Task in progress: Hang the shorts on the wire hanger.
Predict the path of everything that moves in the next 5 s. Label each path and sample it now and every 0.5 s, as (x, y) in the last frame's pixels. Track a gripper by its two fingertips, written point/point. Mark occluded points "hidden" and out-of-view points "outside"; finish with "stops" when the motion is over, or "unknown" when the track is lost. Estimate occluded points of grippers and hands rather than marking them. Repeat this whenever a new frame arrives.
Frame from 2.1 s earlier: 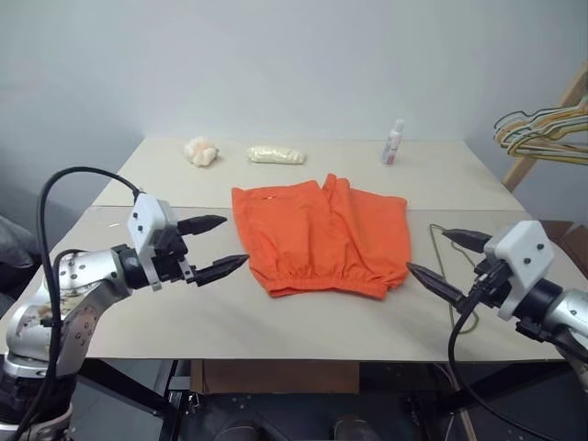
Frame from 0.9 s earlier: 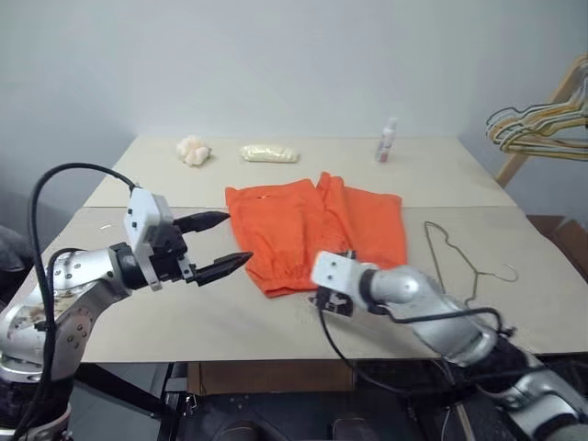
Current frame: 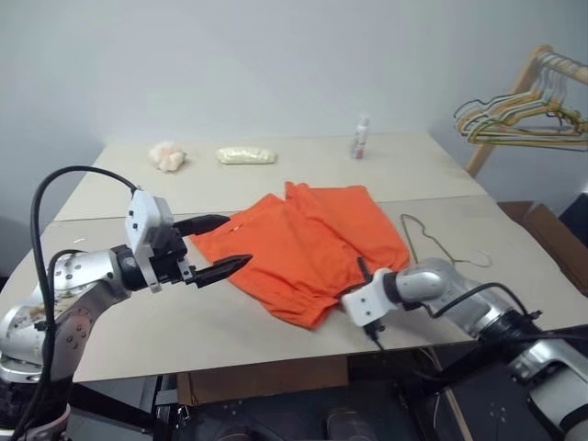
orange shorts: (301, 248) (306, 234) (312, 232) (317, 226) (317, 224) (318, 226) (311, 235) (295, 262) (285, 280) (282, 268) (272, 199)
left gripper: (231, 219)/(253, 256) (235, 219)/(256, 258) (238, 222)/(258, 261) (235, 226)/(254, 265) (227, 246)/(237, 282) (238, 242)/(242, 256) (232, 265)/(235, 271) (206, 327)/(211, 339) (192, 367)/(199, 382) (201, 309)/(204, 319) (179, 168)/(180, 174)
right gripper: (337, 295)/(340, 300) (358, 252)/(367, 272) (349, 272)/(333, 303) (335, 275)/(335, 282) (362, 265)/(362, 271) (371, 259)/(371, 264) (373, 261)/(374, 267) (368, 275)/(372, 281) (366, 284)/(371, 291) (364, 242)/(367, 248) (362, 162)/(362, 168)

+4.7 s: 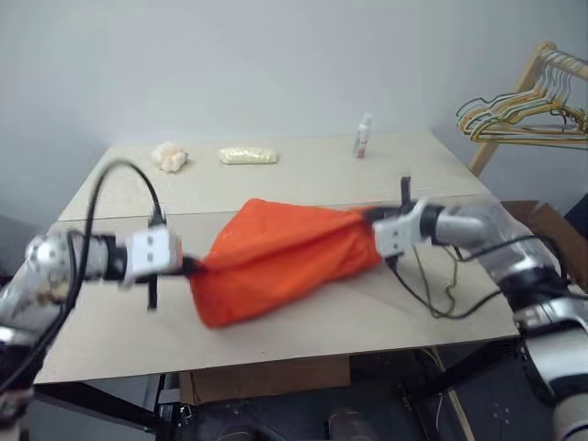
orange shorts: (280, 259) (267, 159) (258, 152) (257, 246) (257, 273) (268, 287) (274, 289) (275, 289) (269, 293) (255, 300) (245, 305)
olive wire hanger: (440, 262) (430, 257) (418, 253) (415, 253) (422, 254) (433, 259) (439, 261) (456, 260) (441, 243) (382, 220) (347, 205)
left gripper: (204, 265)/(204, 270) (163, 104)/(164, 109) (156, 111)/(157, 118) (189, 296)/(192, 308) (196, 351)/(200, 366) (214, 313)/(204, 363) (253, 245)/(261, 296) (261, 234)/(273, 281) (269, 233)/(278, 276) (283, 228)/(289, 265) (291, 230)/(294, 251)
right gripper: (362, 213)/(364, 219) (361, 128)/(361, 135) (350, 146)/(350, 153) (340, 261)/(343, 267) (349, 288)/(354, 294) (378, 287)/(384, 323) (433, 288)/(431, 302) (446, 290)/(445, 295) (442, 274)/(442, 279) (415, 233)/(415, 238) (398, 207)/(399, 212)

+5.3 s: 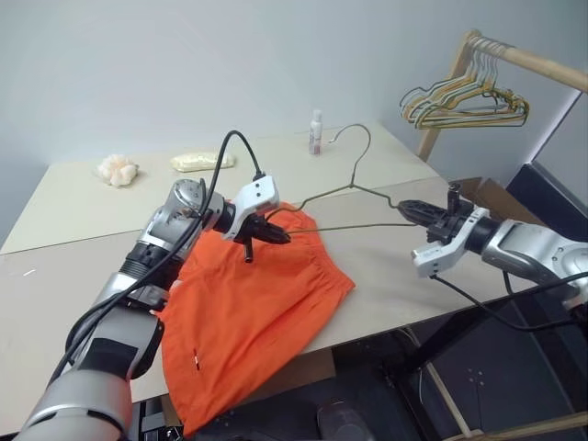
orange shorts: (243, 306) (239, 308) (254, 299) (258, 296) (262, 294) (271, 290) (280, 287) (281, 287) (271, 294) (271, 292) (283, 281)
olive wire hanger: (347, 203) (333, 202) (340, 207) (362, 222) (402, 244) (416, 251) (430, 258) (434, 261) (400, 266) (377, 257) (360, 225)
left gripper: (289, 237)/(290, 241) (277, 232)/(277, 236) (279, 234)/(279, 238) (265, 225)/(266, 243) (250, 216)/(251, 255) (254, 228)/(255, 270) (259, 241)/(259, 286) (258, 241)/(258, 286) (254, 241)/(254, 287) (251, 240)/(251, 286) (246, 220)/(246, 267)
right gripper: (397, 205)/(398, 209) (413, 198)/(404, 238) (386, 218)/(382, 240) (396, 259)/(395, 263) (426, 295)/(426, 299) (433, 302)/(433, 306) (440, 310)/(440, 313) (446, 316)/(447, 320) (413, 318)/(413, 322) (385, 303)/(386, 307) (374, 263)/(375, 267)

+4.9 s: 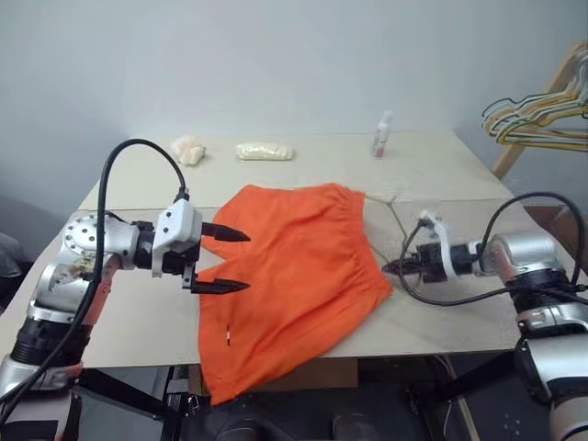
orange shorts: (285, 280) (274, 285) (259, 292) (254, 296) (255, 295) (255, 294) (271, 292) (294, 290) (298, 291) (296, 293) (294, 295)
olive wire hanger: (375, 228) (300, 214) (289, 212) (278, 217) (281, 207) (285, 195) (277, 201) (267, 213) (264, 223) (270, 228) (275, 233)
left gripper: (251, 240)/(250, 286) (229, 141)/(231, 192) (254, 197)/(240, 233) (235, 224)/(235, 230) (238, 224)/(238, 229) (239, 223)/(239, 227) (233, 230)/(232, 234) (226, 239)/(225, 243) (224, 243)/(223, 248) (230, 247)/(229, 251) (234, 251)/(233, 255)
right gripper: (381, 267)/(382, 271) (345, 246)/(346, 251) (339, 243)/(340, 247) (334, 243)/(335, 247) (327, 253)/(328, 258) (319, 266)/(320, 272) (340, 261)/(341, 266) (374, 253)/(375, 257) (385, 248)/(382, 256) (386, 244)/(378, 256) (396, 233)/(382, 248)

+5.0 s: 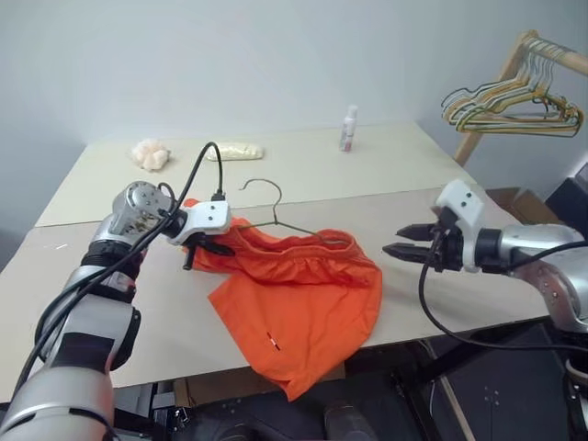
orange shorts: (294, 295) (293, 295) (292, 296) (294, 293) (299, 287) (301, 284) (300, 283) (304, 281) (307, 274) stops
olive wire hanger: (275, 233) (278, 233) (282, 232) (288, 227) (299, 218) (303, 217) (310, 220) (310, 218) (310, 209) (305, 213) (304, 214)
left gripper: (234, 251)/(233, 255) (238, 250)/(237, 254) (241, 249)/(240, 253) (235, 236)/(234, 250) (217, 213)/(215, 250) (214, 229)/(214, 234) (199, 221)/(198, 230) (224, 190)/(217, 222) (236, 195)/(231, 224) (259, 228)/(259, 232) (259, 223)/(259, 227)
right gripper: (396, 233)/(382, 248) (352, 231)/(345, 242) (309, 230)/(307, 235) (295, 225)/(296, 229) (306, 215)/(307, 219) (310, 215)/(311, 219) (317, 219)/(318, 222) (317, 217)/(318, 220) (316, 209)/(317, 213) (312, 211)/(313, 215) (322, 198)/(316, 211)

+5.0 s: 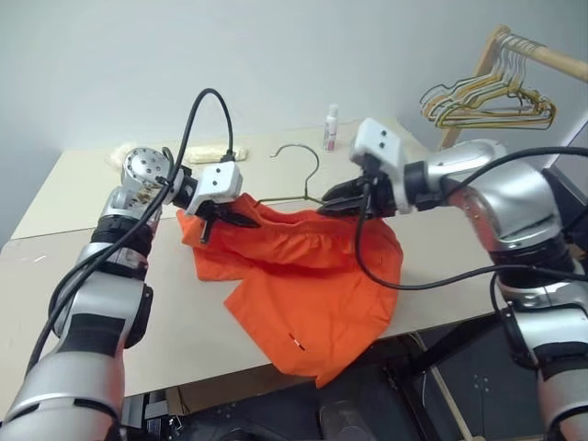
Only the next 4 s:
orange shorts: (303, 277) (300, 278) (303, 278) (311, 283) (389, 282) (467, 281) (531, 282) (533, 289) (528, 294)
olive wire hanger: (304, 214) (300, 219) (304, 219) (336, 230) hidden hidden hidden hidden hidden
left gripper: (259, 223)/(259, 227) (259, 227)/(259, 231) (262, 227)/(262, 231) (279, 186)/(277, 220) (298, 171)/(304, 205) (316, 156)/(331, 190) (331, 142)/(353, 178) (326, 141)/(349, 178) (305, 141)/(331, 179)
right gripper: (322, 198)/(316, 211) (390, 211)/(378, 247) (354, 235)/(354, 241) (377, 266)/(378, 271) outside outside outside outside (531, 127)/(513, 158)

